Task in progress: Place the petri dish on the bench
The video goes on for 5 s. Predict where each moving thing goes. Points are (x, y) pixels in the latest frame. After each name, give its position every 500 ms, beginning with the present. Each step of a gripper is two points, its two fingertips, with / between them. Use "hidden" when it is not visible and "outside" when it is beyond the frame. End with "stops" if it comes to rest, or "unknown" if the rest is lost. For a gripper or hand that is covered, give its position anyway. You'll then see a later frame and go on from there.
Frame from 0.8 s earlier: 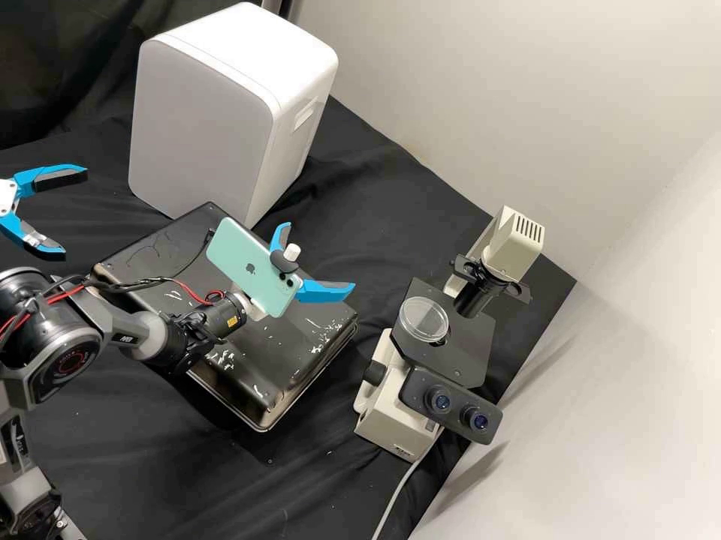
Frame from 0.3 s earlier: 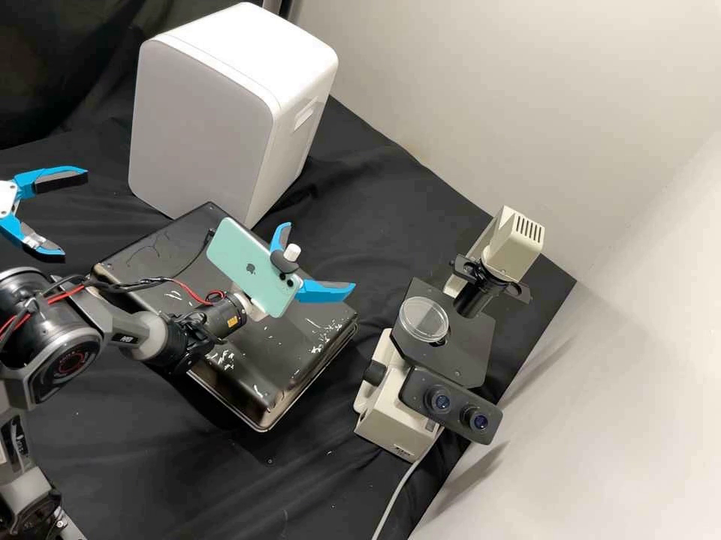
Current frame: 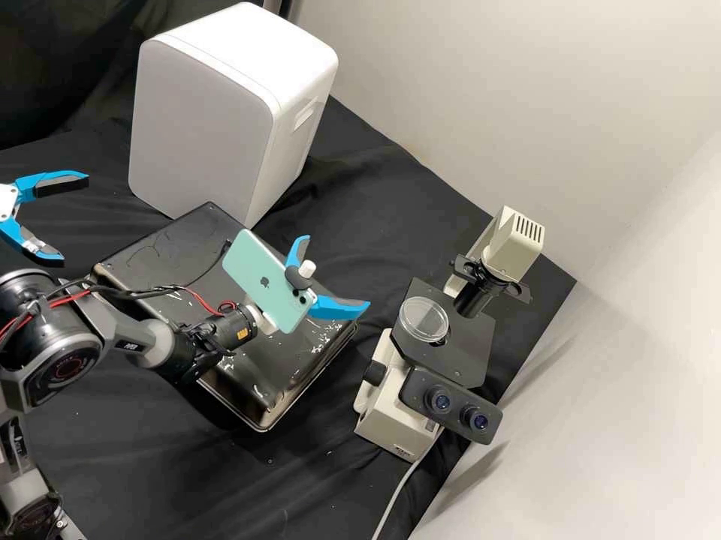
left gripper: (89, 179)/(64, 261) (89, 180)/(64, 262) (90, 188)/(62, 268) (91, 191)/(62, 271) (91, 194)/(62, 274) (92, 197)/(61, 277) (92, 200)/(60, 279) (92, 201)/(59, 281) stops
right gripper: (309, 236)/(370, 304) (340, 257)/(394, 328) (360, 260)/(413, 333) (378, 273)/(429, 345) (394, 285)/(444, 355) (403, 284)/(455, 353) (411, 283)/(465, 350) (413, 280)/(467, 345) (415, 279)/(463, 335) (413, 278)/(461, 328) (413, 276)/(456, 328)

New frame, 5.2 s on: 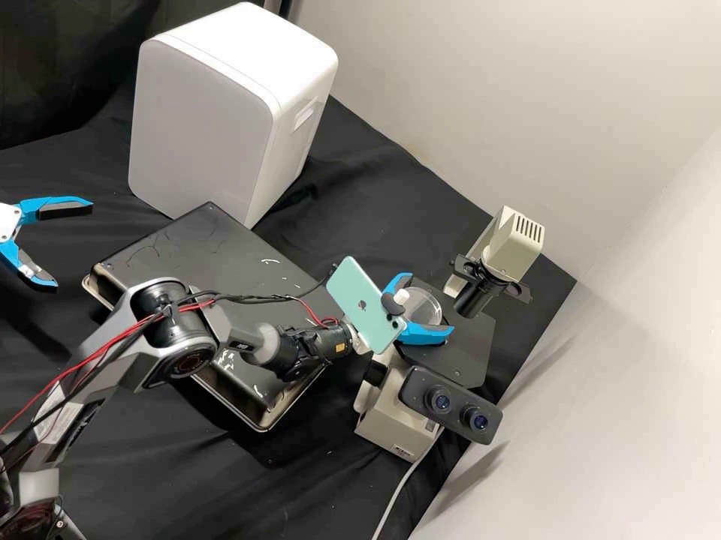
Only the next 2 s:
clear petri dish: (418, 309) (376, 289) (343, 280) (315, 270) (291, 266)
right gripper: (412, 274)/(454, 327) (369, 257)/(413, 308) (336, 249)/(381, 297) (304, 236)/(353, 282) (278, 232)/(330, 278)

